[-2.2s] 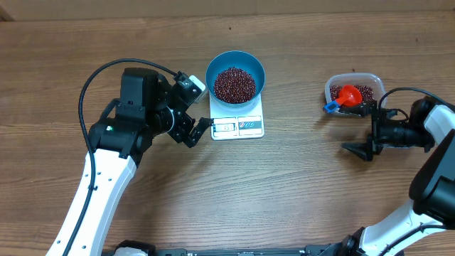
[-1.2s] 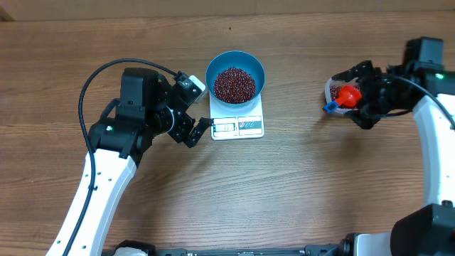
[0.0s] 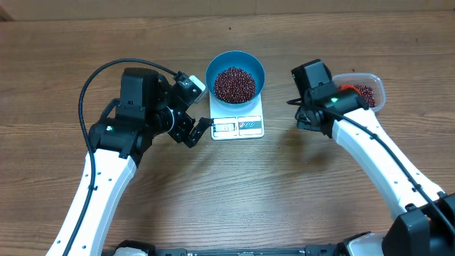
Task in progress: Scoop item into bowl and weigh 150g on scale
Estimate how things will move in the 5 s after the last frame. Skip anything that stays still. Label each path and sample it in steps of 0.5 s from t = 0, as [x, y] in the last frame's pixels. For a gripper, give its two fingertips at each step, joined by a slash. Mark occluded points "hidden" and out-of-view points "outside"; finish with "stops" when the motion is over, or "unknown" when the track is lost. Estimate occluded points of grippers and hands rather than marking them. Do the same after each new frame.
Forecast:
robot's right gripper: [314, 98]/[311, 120] [325, 110]/[322, 130] [330, 102]/[326, 121] [326, 108]/[323, 126] [325, 110]/[323, 125] [321, 113]/[320, 124] [320, 117]/[320, 118] [331, 107]/[331, 107] [327, 110]/[331, 127] [318, 101]/[323, 119] [318, 103]/[322, 119]

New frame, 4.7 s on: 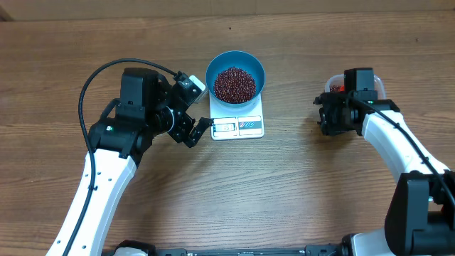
red scoop with blue handle: [343, 97] [342, 97] [345, 97] hidden hidden [366, 84] [366, 51] [341, 20] [277, 21] [252, 47] [247, 59]
robot's left gripper: [184, 97]/[211, 122] [184, 97]/[211, 122] [184, 97]/[211, 122] [184, 97]/[211, 122] [184, 97]/[211, 122] [184, 97]/[211, 122] [184, 97]/[211, 122] [184, 97]/[211, 122] [183, 101]/[210, 125] [173, 117]/[201, 140] [173, 117]/[201, 140]
robot's right gripper: [315, 105]/[320, 122] [320, 104]/[324, 118] [328, 108]/[331, 117] [328, 112]/[328, 113] [340, 110]/[340, 110] [346, 93]/[346, 93] [354, 82]/[354, 82] [334, 50]/[334, 50] [290, 62]/[290, 62] [278, 74]/[279, 74] [273, 85]/[273, 84]

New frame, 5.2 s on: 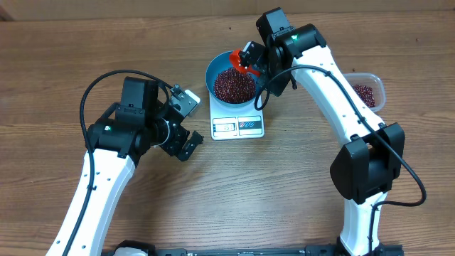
red scoop with blue handle: [245, 64] [244, 69] [239, 75] [237, 75] [238, 72] [240, 76] [241, 77] [246, 59] [282, 45] [333, 48] [366, 70]
robot's right gripper: [272, 84]/[272, 84] [273, 88]/[273, 88] [270, 92]/[270, 92] [267, 93]/[267, 93] [268, 90]/[268, 90] [266, 95]/[266, 95] [267, 96]/[267, 96] [269, 85]/[269, 85] [300, 79]/[300, 79] [344, 84]/[344, 84] [376, 102]/[376, 102]

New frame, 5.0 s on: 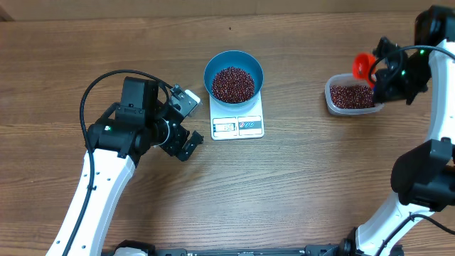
red scoop with blue handle: [366, 70] [374, 84] hidden [353, 85] [356, 85] [350, 91] [346, 92] [347, 93] [348, 91] [347, 93] [348, 98]
robot's right gripper: [376, 102]/[376, 102] [377, 110]/[377, 110] [380, 109]/[380, 109] [359, 111]/[359, 111] [355, 112]/[356, 112] [348, 116]/[351, 118] [342, 113]/[354, 123] [347, 114]/[350, 118] [340, 106]/[357, 127] [341, 102]/[358, 123] [342, 98]/[359, 119]

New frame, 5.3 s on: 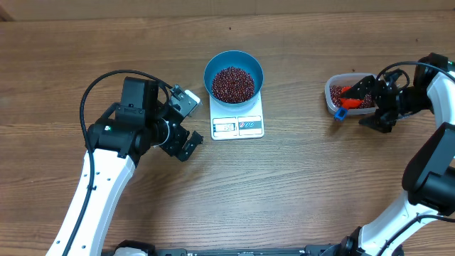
robot's right gripper: [342, 99]/[359, 120] [360, 79]/[380, 99] [369, 74]/[394, 89] [381, 53]/[410, 63] [398, 50]/[431, 61] [406, 39]/[439, 48] [409, 34]/[446, 39] [386, 55]/[433, 43] [367, 85]/[421, 67] [344, 104]/[393, 85] [338, 127]/[387, 109]

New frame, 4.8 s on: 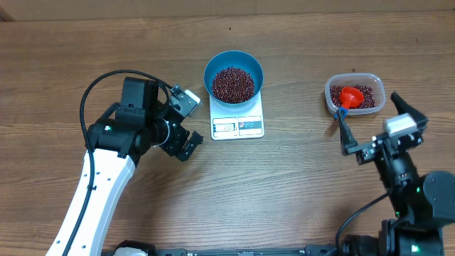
robot's left gripper: [173, 117]/[201, 140] [173, 117]/[200, 140] [173, 117]/[200, 140] [173, 117]/[201, 140] [173, 117]/[200, 140] [173, 117]/[201, 140] [173, 117]/[201, 140] [173, 117]/[201, 140] [173, 117]/[201, 140] [173, 117]/[200, 140] [166, 105]/[198, 127]
robot's right gripper: [340, 116]/[389, 97] [333, 133]/[380, 116] [319, 145]/[362, 129] [316, 150]/[356, 134] [327, 144]/[367, 136] [327, 145]/[366, 140] [319, 148]/[357, 140] [312, 150]/[349, 140] stops

